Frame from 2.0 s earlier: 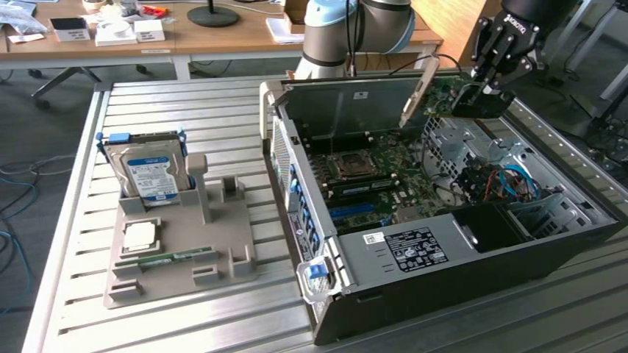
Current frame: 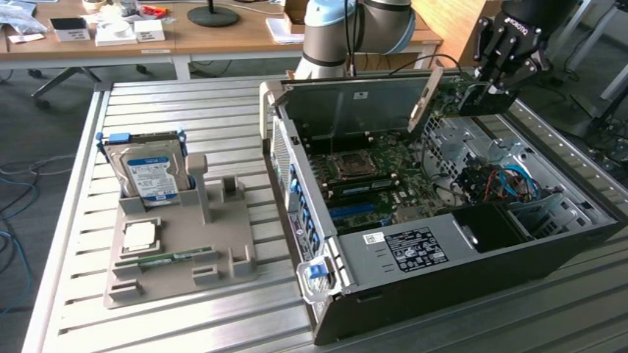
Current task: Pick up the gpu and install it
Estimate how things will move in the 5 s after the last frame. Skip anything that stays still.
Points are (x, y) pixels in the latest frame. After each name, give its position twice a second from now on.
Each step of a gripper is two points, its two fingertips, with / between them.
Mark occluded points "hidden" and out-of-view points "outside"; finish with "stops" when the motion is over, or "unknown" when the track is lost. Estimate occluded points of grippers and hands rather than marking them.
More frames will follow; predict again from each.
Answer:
green graphics card: (463, 97) (461, 97) (459, 98) (456, 98) (454, 98) (451, 98) (448, 99) (446, 99) stops
gripper: (480, 87)/(486, 95) (480, 87)/(486, 95) (477, 87)/(483, 95) (474, 88)/(479, 96) (471, 88)/(477, 96) (468, 89)/(473, 96) (465, 89)/(470, 97) (462, 89)/(468, 97) stops

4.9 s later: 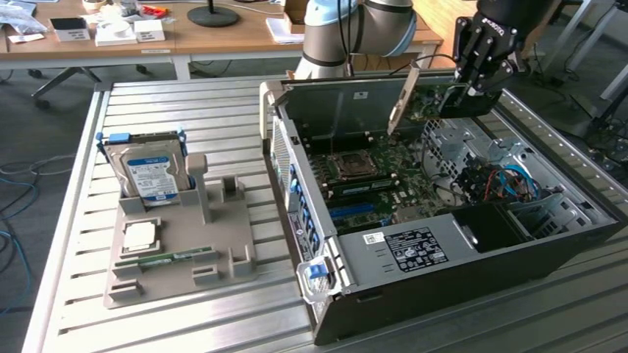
green graphics card: (443, 100) (442, 100) (438, 100) (433, 100) (428, 101) (426, 101) (425, 102) (424, 102) (422, 102) (418, 103) (415, 103)
gripper: (460, 90)/(465, 98) (459, 90)/(464, 98) (456, 90)/(461, 98) (450, 91)/(456, 99) (444, 92)/(449, 100) (439, 92)/(444, 100) (439, 92)/(444, 100) (439, 92)/(444, 100) (438, 92)/(443, 100) (434, 93)/(439, 101) (430, 93)/(435, 101)

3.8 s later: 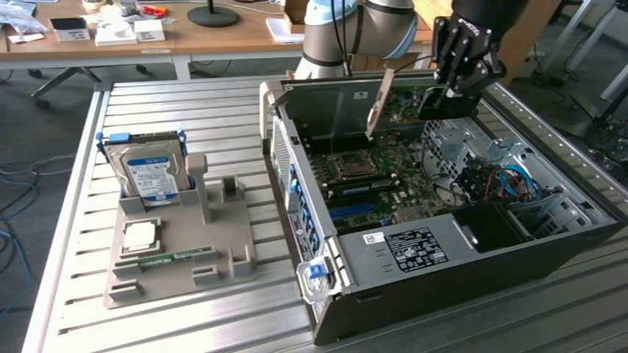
green graphics card: (423, 102) (420, 102) (416, 103) (412, 103) (406, 104) (399, 105) (395, 106) (394, 108) stops
gripper: (439, 92)/(444, 100) (436, 93)/(441, 101) (432, 93)/(437, 101) (427, 94)/(432, 102) (422, 94)/(427, 102) (412, 95)/(416, 104) (411, 95)/(416, 104) (411, 98)/(415, 106) stops

